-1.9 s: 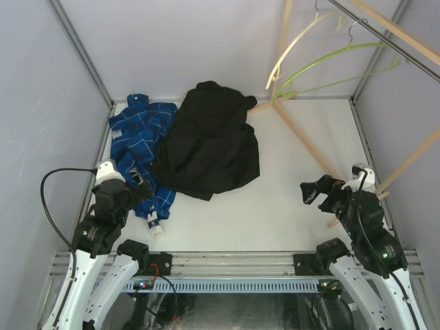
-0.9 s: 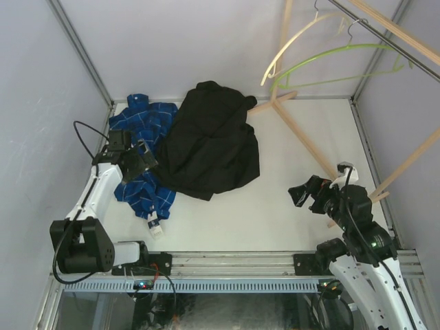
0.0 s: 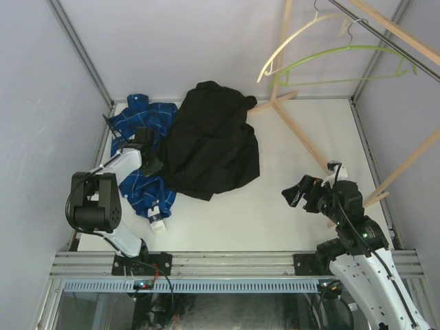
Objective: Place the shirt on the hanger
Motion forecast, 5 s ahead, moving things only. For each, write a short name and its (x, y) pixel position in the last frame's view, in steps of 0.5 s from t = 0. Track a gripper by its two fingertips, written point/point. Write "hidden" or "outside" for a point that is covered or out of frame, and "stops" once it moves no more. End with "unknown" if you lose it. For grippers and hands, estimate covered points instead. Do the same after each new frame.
blue plaid shirt: (144, 153) (152, 155) (170, 170) (190, 195) (197, 208) (198, 206) (198, 206) (198, 206) (200, 206) (201, 207) (194, 197)
black button-up shirt: (209, 143) (214, 145) (218, 152) (224, 169) (227, 182) (224, 184) (224, 184) (225, 184) (240, 178) (244, 182) (250, 187)
robot's left gripper: (155, 174)/(156, 173) (172, 161)/(172, 161) (185, 124)/(185, 124) (194, 107)/(194, 107) (195, 151)/(204, 152) (156, 158)/(177, 153) (155, 182)/(173, 175) (166, 187)/(181, 180) (178, 181)/(191, 176) (183, 188)/(201, 183) (188, 179)/(189, 179)
robot's right gripper: (283, 191)/(304, 195) (283, 192)/(302, 196) (283, 190)/(302, 195) (286, 190)/(304, 194) (277, 194)/(295, 193) (230, 201)/(250, 187) (200, 195)/(213, 183) (204, 200)/(204, 199) (226, 175)/(227, 175) (259, 161)/(260, 160) (271, 164)/(272, 164)

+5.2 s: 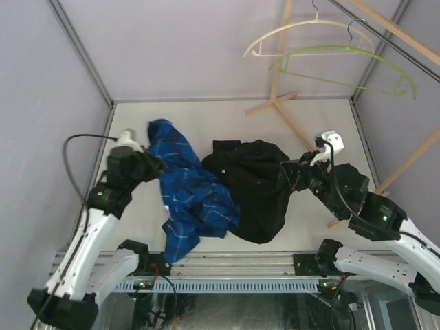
blue plaid shirt: (191, 192) (134, 158) (98, 165) (81, 176) (103, 188) (125, 199) (128, 205) stops
black button-up shirt: (252, 188) (263, 177) (265, 186) (265, 189) (264, 191) (263, 192) (261, 193) (259, 190) (255, 187) (253, 191) (250, 195)
robot's left gripper: (164, 163)/(165, 163) (106, 130)/(106, 130) (55, 138)/(56, 138) (27, 139)/(27, 139) (89, 155)/(89, 155) (96, 189)/(96, 189) (95, 196)/(103, 172) (133, 155)/(157, 150) (145, 145)/(170, 148) (140, 141)/(165, 150) (162, 139)/(181, 158)
robot's right gripper: (284, 162)/(285, 162) (313, 149)/(314, 149) (310, 151)/(311, 151) (305, 154)/(306, 154) (300, 159)/(300, 158) (294, 163)/(295, 163) (287, 165)/(288, 165) (287, 165)/(288, 164) (282, 110)/(283, 109) (254, 90)/(254, 89) (230, 148)/(231, 148)

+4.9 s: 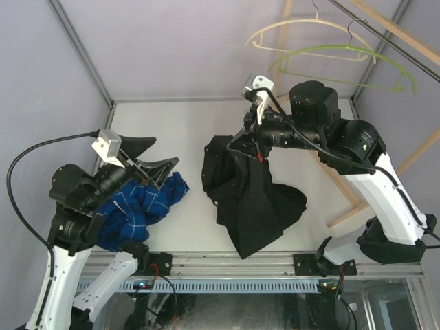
black button-up shirt: (250, 195) (252, 199) (254, 203) (254, 205) (249, 203) (245, 204) (241, 205) (237, 206) (237, 206) (237, 206) (233, 184)
robot's left gripper: (158, 138)/(178, 156) (190, 150)/(202, 174) (208, 162)/(214, 181) (211, 171)/(211, 171) (197, 165)/(197, 165) (184, 166)/(184, 166) (173, 166)/(173, 166) (177, 167)/(177, 167) (179, 168)/(179, 168) (180, 167)/(180, 167) (176, 161)/(176, 161)
robot's right gripper: (229, 144)/(230, 143) (236, 163)/(237, 162) (235, 176)/(235, 176) (241, 176)/(242, 175) (248, 166)/(256, 159) (251, 170)/(269, 164) (261, 181)/(279, 181) (240, 190)/(252, 188) (235, 191)/(245, 191) (237, 195)/(241, 195) (248, 180)/(248, 180)

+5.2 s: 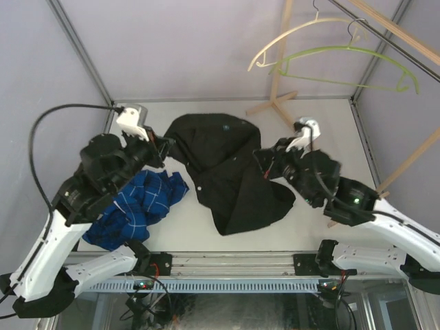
black button-up shirt: (231, 173) (226, 138) (227, 172) (228, 198) (227, 197) (226, 196) (226, 194) (228, 185) (231, 170) (222, 170) (217, 187)
robot's left gripper: (173, 139)/(173, 139) (157, 98)/(157, 98) (182, 152)/(182, 152) (181, 164)/(181, 164) (183, 156)/(183, 156) (183, 154)/(183, 154) (184, 155)/(184, 155) (184, 156)/(184, 156) (192, 160)/(192, 160) (180, 159)/(180, 159) (191, 169)/(191, 169)
robot's right gripper: (256, 150)/(257, 150) (281, 91)/(282, 91) (259, 170)/(263, 169) (262, 194)/(274, 190) (216, 207)/(228, 201) (221, 194)/(236, 193) (233, 172)/(247, 172) (247, 161)/(247, 161) (248, 110)/(249, 110) (208, 110)/(209, 109) (246, 166)/(246, 166)

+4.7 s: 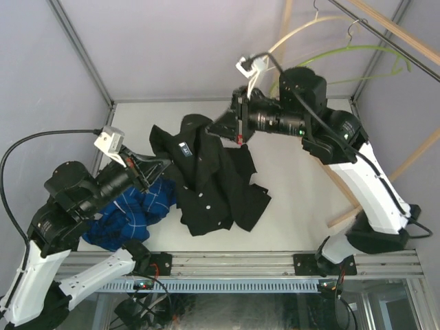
black button-up shirt: (213, 177) (221, 196) (221, 197) (221, 197) (221, 197) (221, 194) (227, 170) (233, 126) (233, 125) (219, 137) (228, 131)
robot's left gripper: (171, 159)/(171, 159) (203, 189)/(203, 189) (202, 184)/(202, 184) (202, 178)/(202, 178) (202, 178)/(202, 178) (199, 178)/(199, 178) (191, 146)/(191, 146) (170, 92)/(170, 92) (167, 98)/(167, 98) (146, 92)/(146, 92) (192, 95)/(192, 95)
robot's right gripper: (209, 127)/(209, 127) (257, 187)/(262, 187) (254, 200)/(268, 199) (257, 207)/(268, 206) (251, 207)/(260, 207) (251, 200)/(252, 200) (263, 137)/(263, 137) (282, 67)/(283, 66) (268, 73)/(269, 73) (256, 77)/(257, 77) (299, 75)/(300, 74)

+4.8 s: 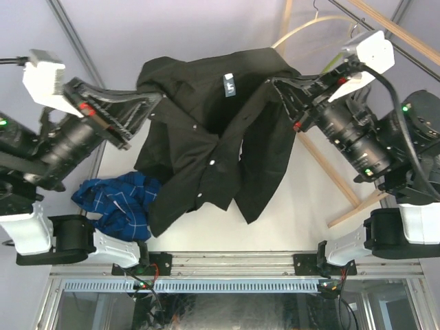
black button-up shirt: (217, 129) (244, 135) (245, 160) (236, 194) (235, 202) stops
robot's left gripper: (164, 93)/(164, 93) (197, 95)/(197, 95) (188, 117)/(188, 117) (196, 175)/(196, 175) (202, 195)/(202, 195) (199, 194)/(203, 194) (190, 190)/(205, 192) (190, 178)/(205, 181) (174, 171)/(191, 174) (173, 172)/(189, 175) (176, 174)/(192, 177)
robot's right gripper: (279, 76)/(280, 75) (295, 71)/(296, 71) (241, 111)/(242, 110) (251, 162)/(252, 162) (248, 196)/(249, 196) (247, 196)/(257, 194) (259, 191)/(273, 189) (265, 191)/(280, 191) (288, 189)/(304, 194) (331, 175)/(347, 190) (368, 181)/(379, 203)

